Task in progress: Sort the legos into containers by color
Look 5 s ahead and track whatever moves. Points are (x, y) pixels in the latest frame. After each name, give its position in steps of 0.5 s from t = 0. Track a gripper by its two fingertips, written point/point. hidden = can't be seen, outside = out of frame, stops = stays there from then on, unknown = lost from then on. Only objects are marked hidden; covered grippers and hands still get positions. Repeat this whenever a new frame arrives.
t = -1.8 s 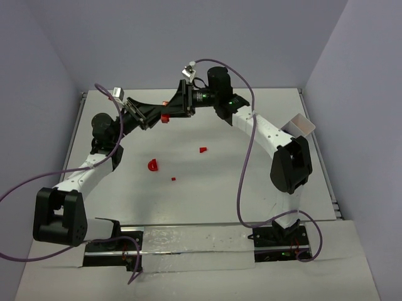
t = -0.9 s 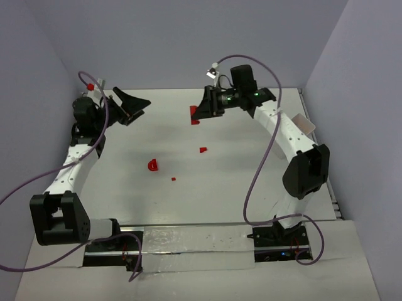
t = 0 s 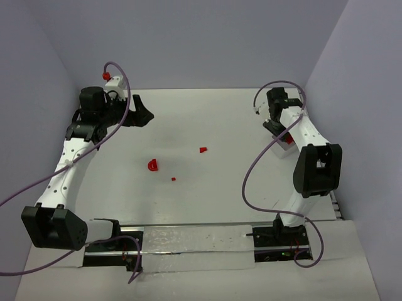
long red lego brick: (287, 138) (286, 142) (285, 144) (284, 146) (284, 146) (284, 146) (284, 146) (284, 146) (284, 146) (284, 146) hidden
red arch lego piece: (153, 166) (153, 166) (153, 166) (153, 166) (153, 166) (153, 166) (153, 166) (153, 166) (153, 165) (155, 149) (161, 114)
robot's left gripper: (135, 113)/(153, 115) (136, 112)/(153, 114) (136, 112)/(153, 114) (134, 117)/(152, 121) (140, 159)/(151, 171) (150, 160)/(153, 176) (156, 158)/(158, 172) (158, 160)/(160, 172) (156, 160)/(158, 169) (162, 145)/(165, 153) (161, 104)/(168, 102)
robot's right gripper: (285, 141)/(291, 135) (284, 144)/(289, 138) (282, 142)/(289, 136) (277, 138)/(288, 128) (236, 126)/(252, 116) (230, 132)/(246, 124) (230, 134)/(245, 127) (230, 134)/(245, 127) (229, 135)/(244, 128) (221, 137)/(236, 133) (204, 115)/(218, 110)

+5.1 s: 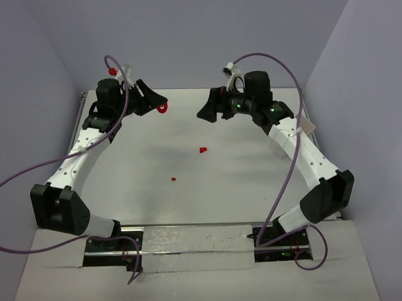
red arch lego piece: (162, 107) (165, 110) (167, 111) (168, 109) (191, 114) (246, 130) (280, 142) (282, 143) hidden hidden (283, 144)
robot's left gripper: (160, 103)/(167, 99) (164, 107)/(167, 98) (168, 111)/(170, 101) (169, 110)/(171, 99) (159, 114)/(165, 98) (131, 107)/(149, 104) (127, 110)/(147, 111) (127, 110)/(148, 111) (130, 110)/(150, 112) (138, 113)/(156, 117) (139, 113)/(156, 117)
robot's right gripper: (197, 114)/(212, 109) (169, 111)/(182, 108) (163, 107)/(175, 104) (168, 108)/(171, 107) (178, 115)/(178, 115) (260, 127)/(260, 127) (282, 140)/(282, 140) (285, 141)/(289, 138) (264, 130)/(273, 122) (205, 150)/(209, 141) (202, 154)/(205, 144)

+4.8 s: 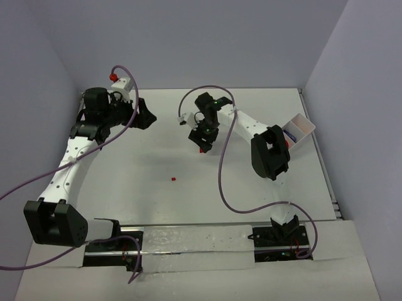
small red sloped lego: (203, 150) (203, 150) (203, 149) (204, 149) (213, 148) (241, 142) (269, 136) hidden hidden hidden hidden
robot's left gripper: (138, 113)/(156, 117) (139, 113)/(156, 118) (139, 113)/(156, 117) (140, 113)/(157, 117) (140, 112)/(156, 116) (140, 111)/(157, 115) (140, 111)/(157, 115) (140, 111)/(157, 115) (140, 111)/(157, 115) (131, 111)/(146, 113) (130, 112)/(143, 112)
robot's right gripper: (204, 153)/(208, 143) (198, 154)/(201, 144) (199, 153)/(200, 147) (201, 152)/(202, 147) (204, 151)/(204, 148) (244, 128)/(246, 125) (274, 134)/(277, 131) (278, 137)/(282, 134) (275, 138)/(282, 132) (196, 160)/(198, 154) (176, 180)/(177, 174)

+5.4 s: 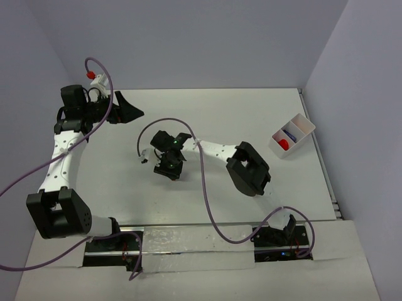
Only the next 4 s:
robot's left gripper: (131, 112)/(143, 112) (131, 112)/(143, 112) (131, 111)/(143, 111) (130, 111)/(143, 111) (141, 112)/(156, 115) (144, 110)/(159, 113) (144, 108)/(159, 112) (143, 109)/(158, 112) (135, 124)/(152, 126)
robot's right gripper: (173, 180)/(174, 174) (172, 183)/(173, 178) (172, 180)/(172, 178) (184, 166)/(185, 164) (252, 129)/(253, 128) (280, 134)/(282, 133) (280, 136)/(282, 134) (274, 138)/(282, 132) (230, 127)/(248, 118)

